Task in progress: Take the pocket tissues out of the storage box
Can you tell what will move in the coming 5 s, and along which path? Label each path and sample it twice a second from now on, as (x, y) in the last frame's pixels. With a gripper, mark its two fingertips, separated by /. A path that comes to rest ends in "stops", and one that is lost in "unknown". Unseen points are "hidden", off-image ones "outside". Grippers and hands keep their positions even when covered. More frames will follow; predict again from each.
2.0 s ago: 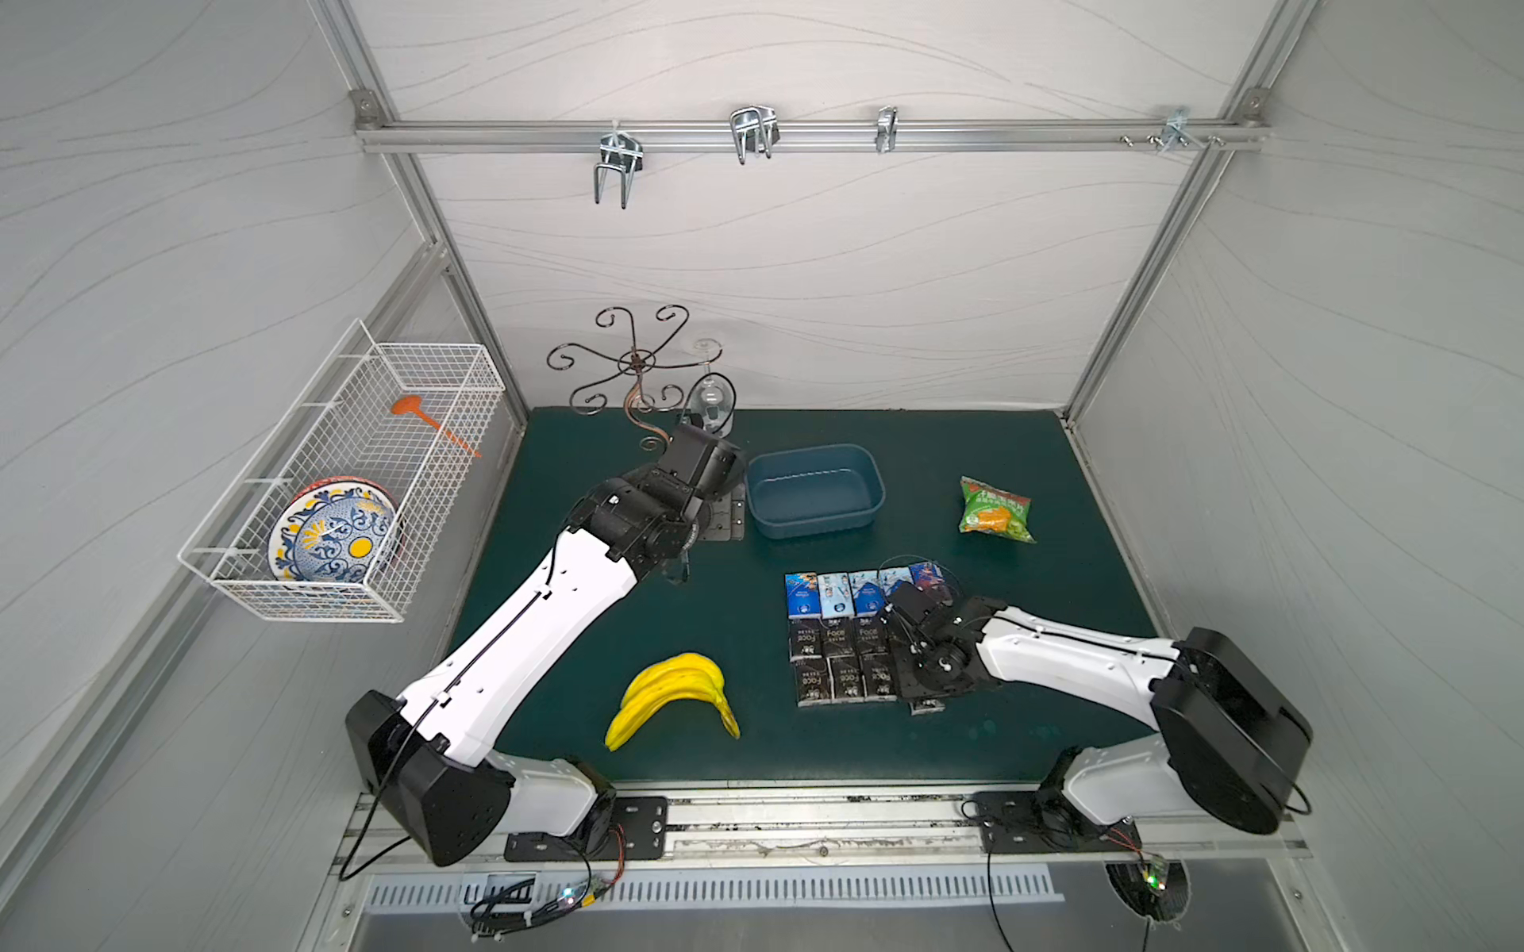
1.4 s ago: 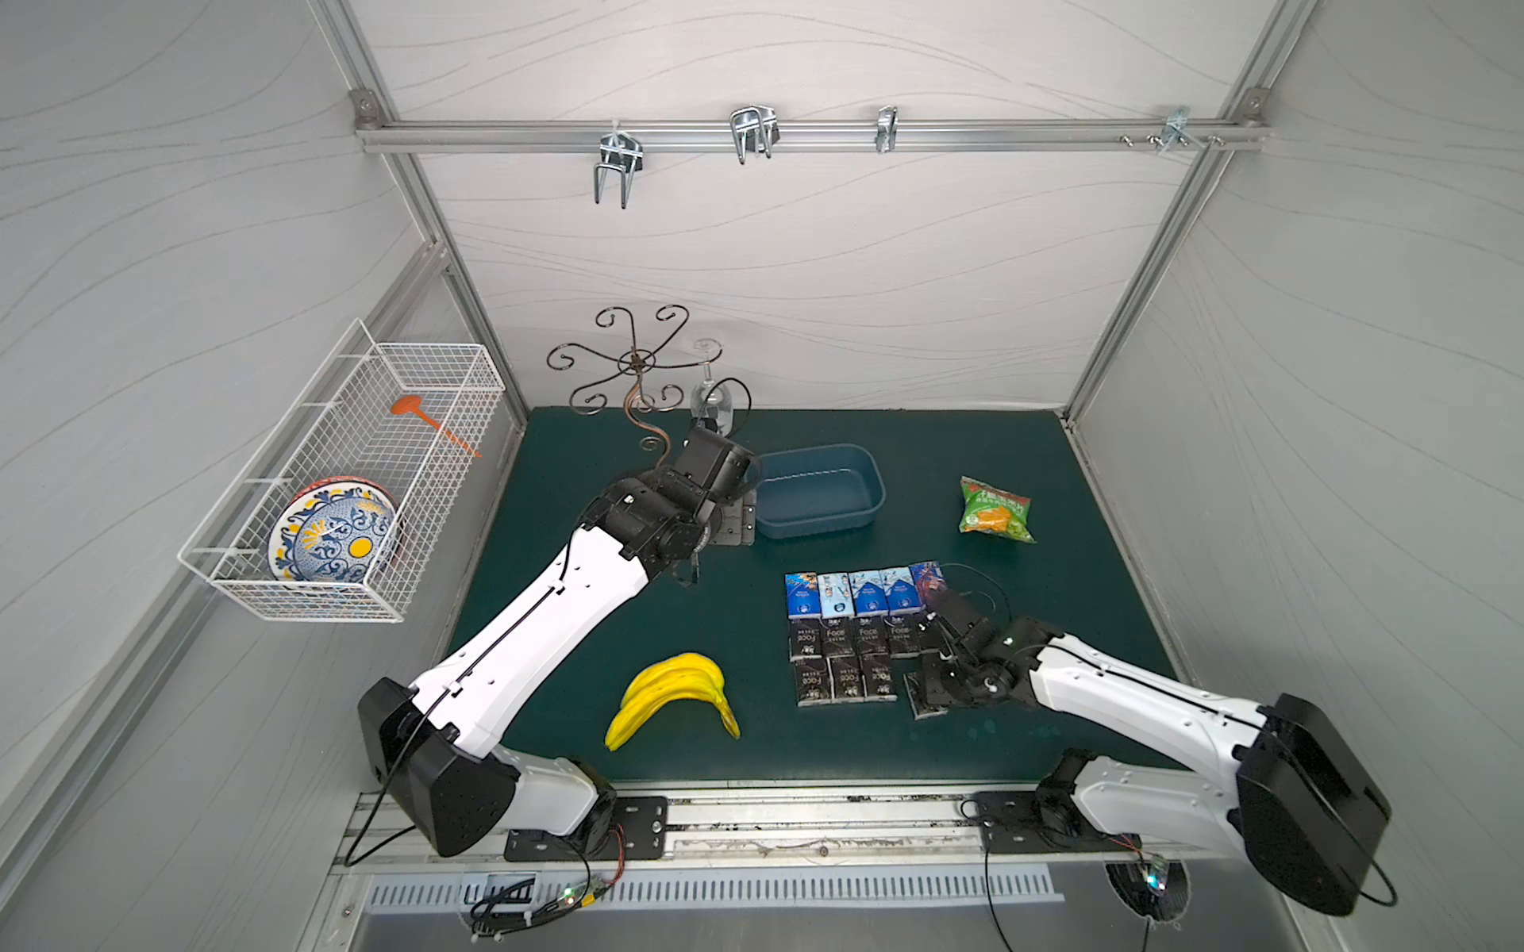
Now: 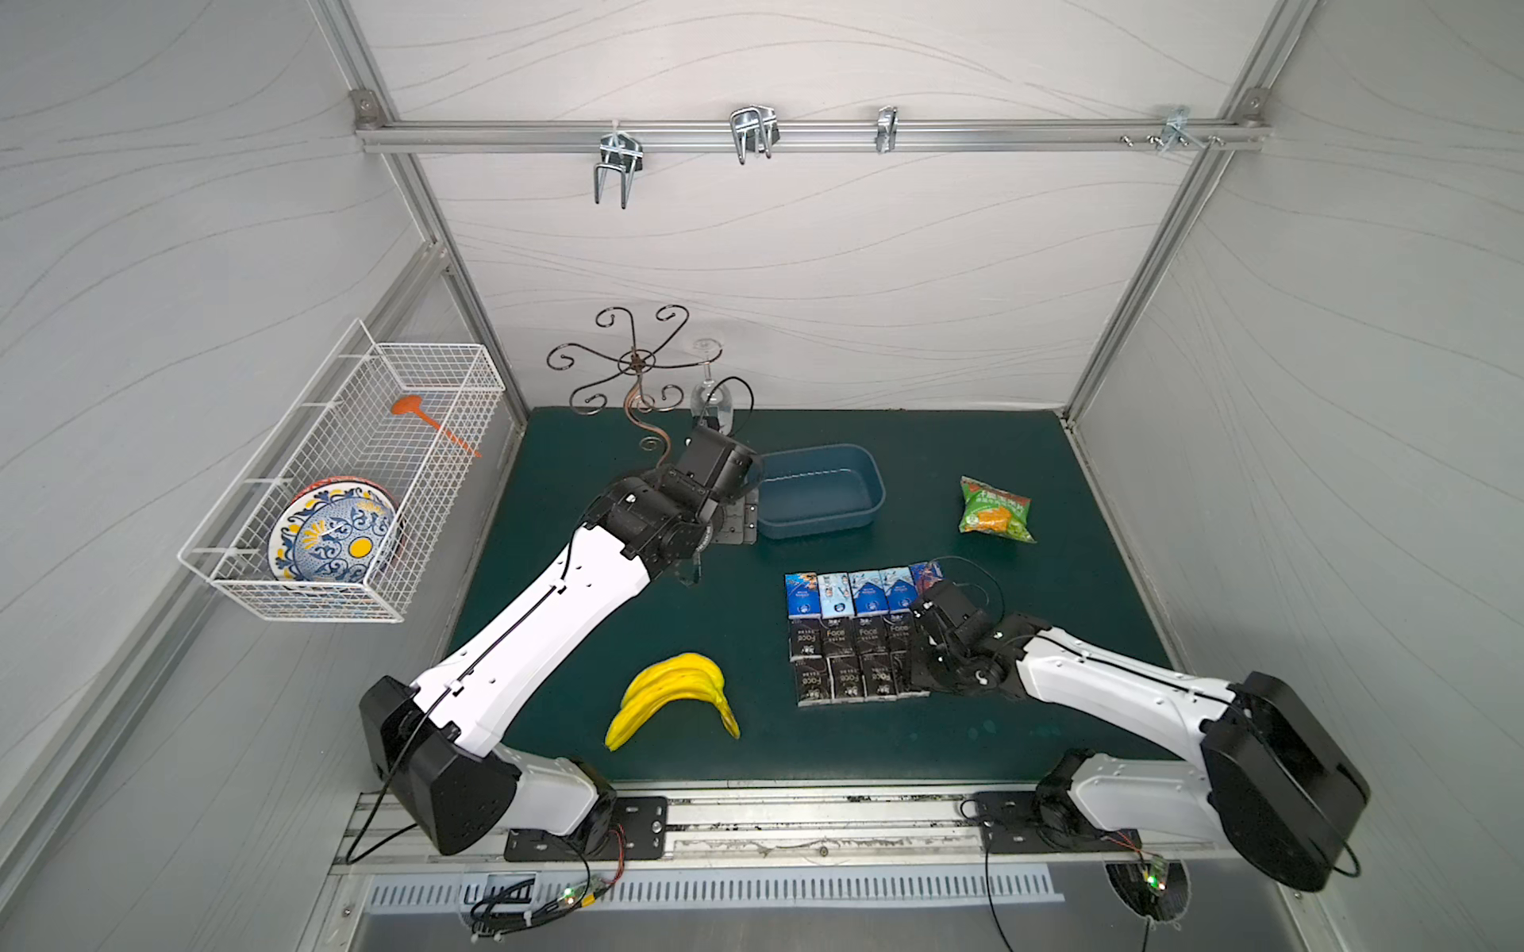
right gripper: (914, 671)/(929, 683) (919, 674)/(931, 685) (893, 628)/(907, 645) (900, 655)/(915, 673) (908, 681)/(922, 700) (922, 678)/(934, 697) (925, 678)/(937, 697) (926, 678)/(938, 695) (934, 677)/(945, 694) (947, 674)/(957, 693) (946, 674)/(955, 693)

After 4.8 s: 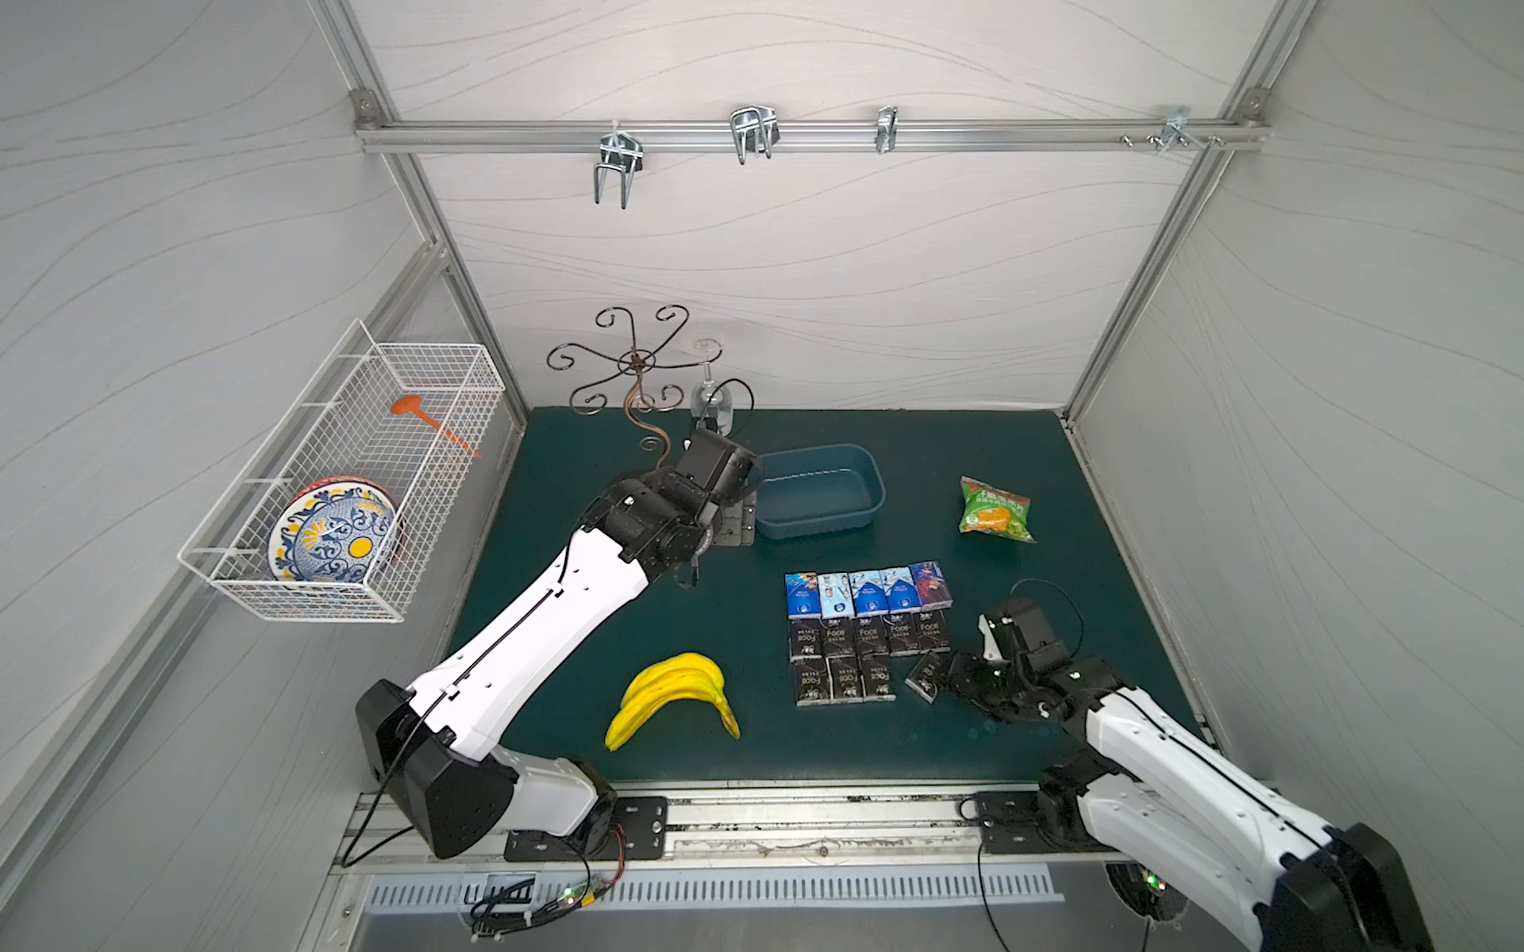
right gripper: (948, 674)/(957, 693) (941, 675)/(951, 694) (935, 675)/(944, 694) (930, 672)/(937, 691) (933, 669)/(940, 688) (929, 669)/(937, 688) (922, 665)/(931, 684) (914, 661)/(924, 678) (901, 632)/(911, 650) (869, 550)/(879, 567) (825, 521)/(841, 537)

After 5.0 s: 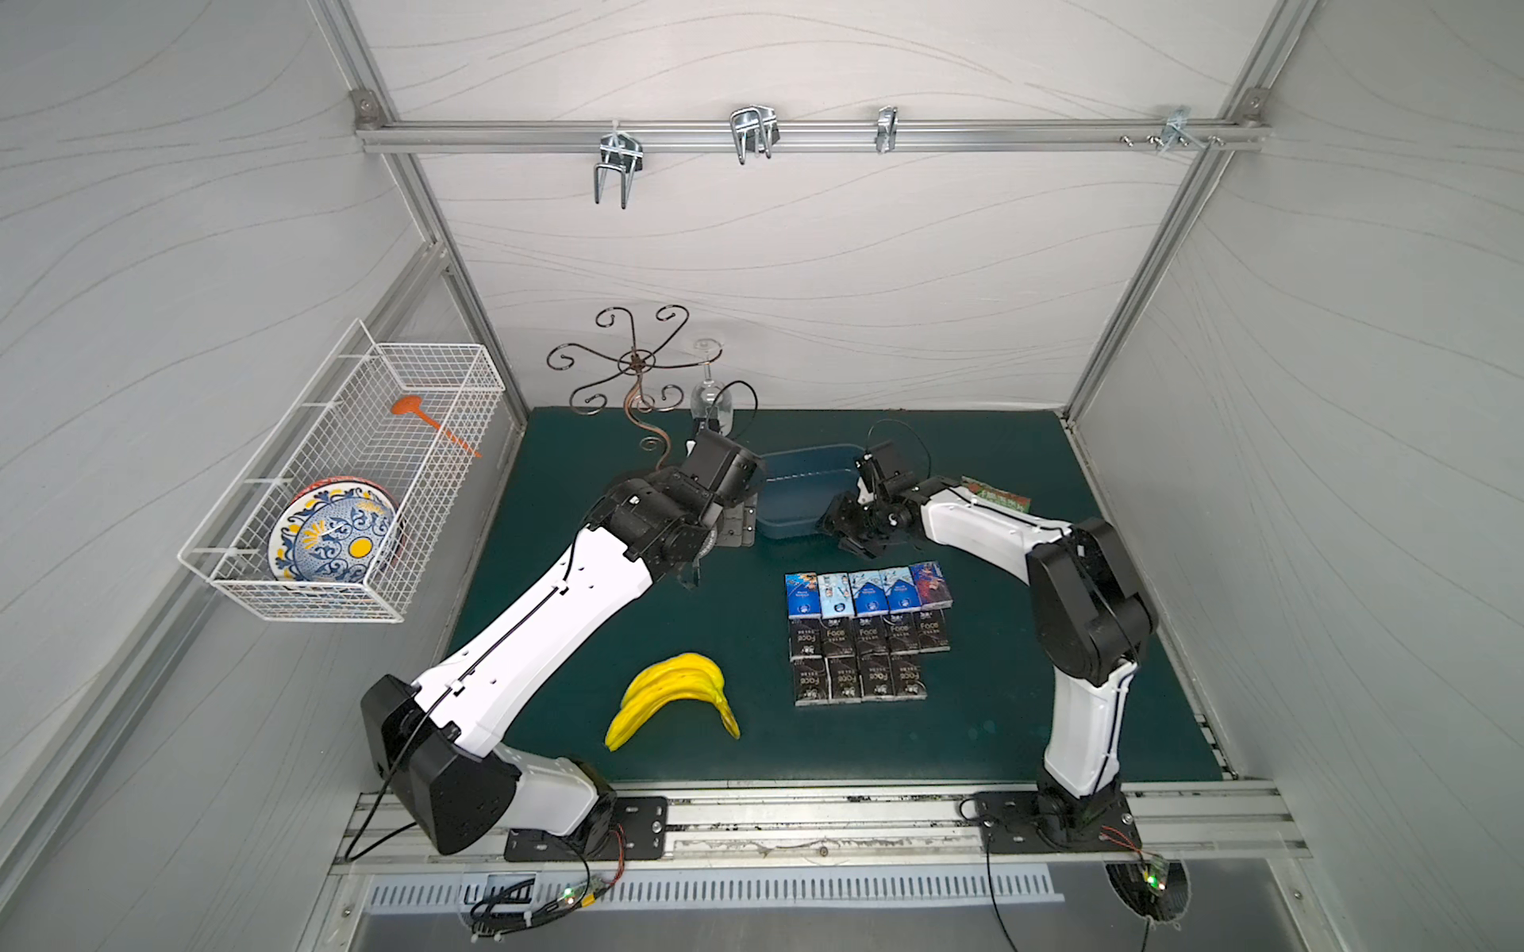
right gripper: (822, 519)/(838, 535) (824, 498)/(845, 514) (834, 487)/(855, 503) (859, 479)/(877, 494) (863, 479)/(881, 495) (832, 484)/(852, 498) (847, 479)/(865, 493) (863, 474)/(878, 488) (861, 467)/(875, 480) (864, 470)/(878, 484) (922, 507)/(930, 528)

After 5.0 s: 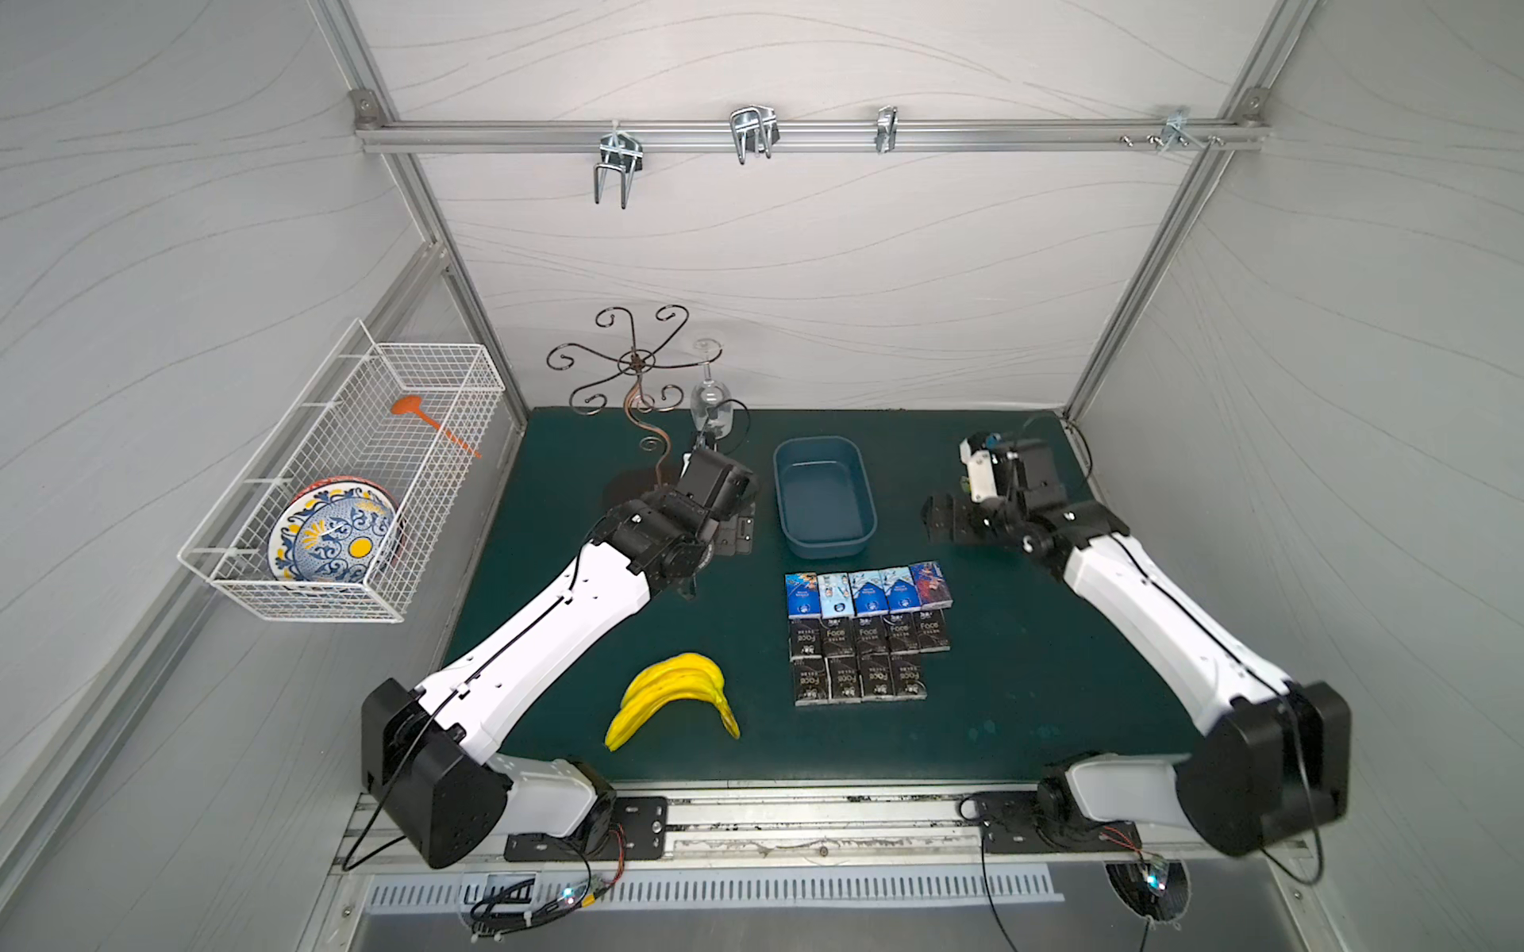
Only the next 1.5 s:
left gripper: (721, 552)/(745, 550) (674, 571)/(695, 571) (656, 571)/(676, 570) (638, 571)/(657, 569)
right gripper: (926, 509)/(933, 531) (976, 566)/(981, 590) (973, 560)/(978, 583) (969, 555)/(974, 576)

